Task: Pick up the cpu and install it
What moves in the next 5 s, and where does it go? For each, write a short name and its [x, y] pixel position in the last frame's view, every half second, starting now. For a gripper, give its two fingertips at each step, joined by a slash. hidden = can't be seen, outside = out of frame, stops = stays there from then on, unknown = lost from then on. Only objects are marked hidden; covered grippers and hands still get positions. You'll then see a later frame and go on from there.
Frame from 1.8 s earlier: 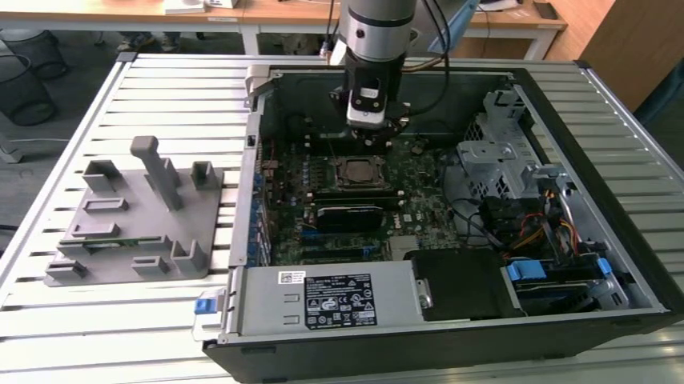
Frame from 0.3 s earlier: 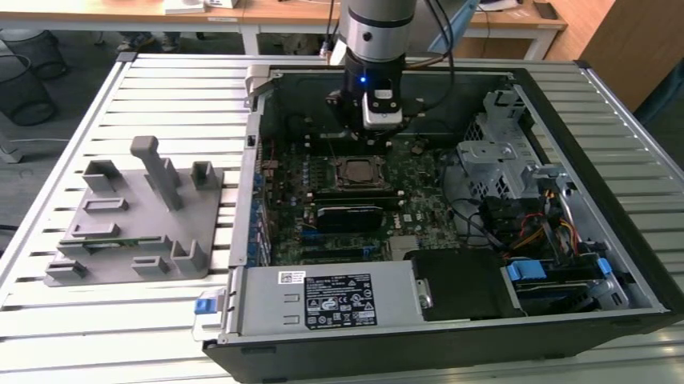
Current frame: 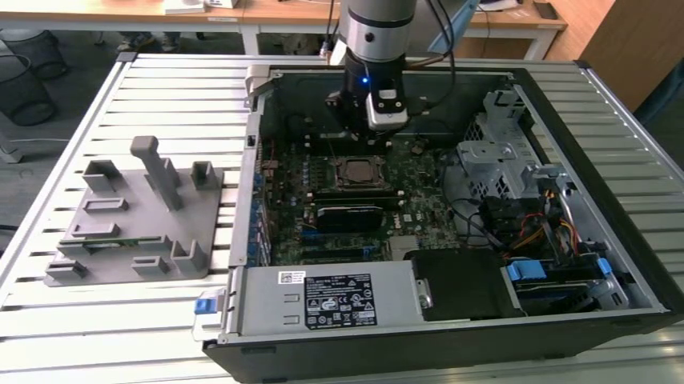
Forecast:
gripper: [362, 158]/[362, 158] [362, 158]/[362, 158] [362, 158]/[362, 158] [362, 158]/[361, 158] [362, 159]/[361, 159] [362, 159]/[361, 159] [362, 159]/[361, 159] [361, 158]/[361, 158] [357, 158]/[356, 158] [348, 158]/[347, 158] [339, 158]/[338, 158]

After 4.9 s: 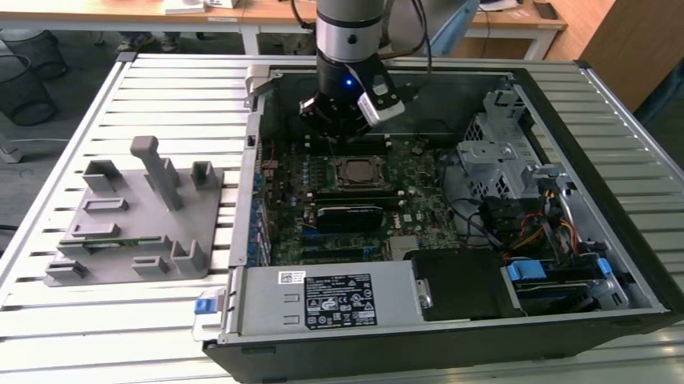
gripper: [340, 158]/[340, 158] [335, 158]/[334, 158] [329, 158]/[328, 158] [324, 158]/[324, 158] [322, 156]/[322, 156] [321, 152]/[320, 153] [320, 148]/[320, 148] [320, 145]/[320, 145] stops

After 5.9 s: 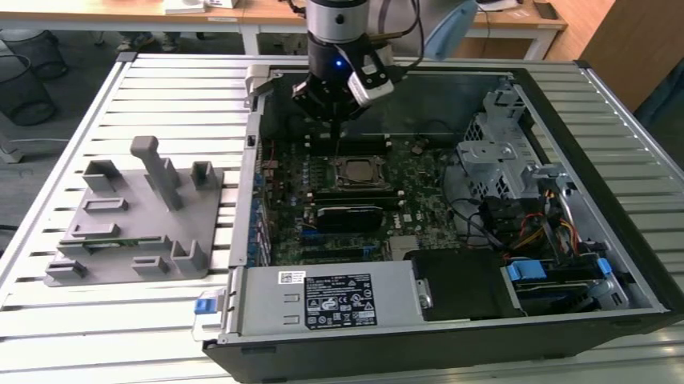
thin metal CPU socket lever: [339, 145] [349, 148] stops
gripper: [334, 142]/[334, 143] [337, 143]/[337, 143] [337, 141]/[337, 141] [337, 142]/[337, 142] [341, 143]/[341, 143] [345, 145]/[345, 145] [347, 148]/[347, 148] [349, 149]/[349, 149] stops

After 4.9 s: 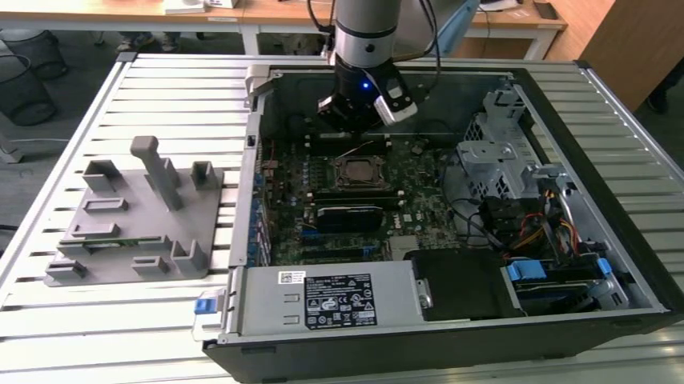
gripper: [354, 150]/[353, 150] [357, 150]/[357, 150] [360, 150]/[359, 150] [361, 152]/[361, 152] [363, 153]/[362, 153] [363, 155]/[363, 155] stops

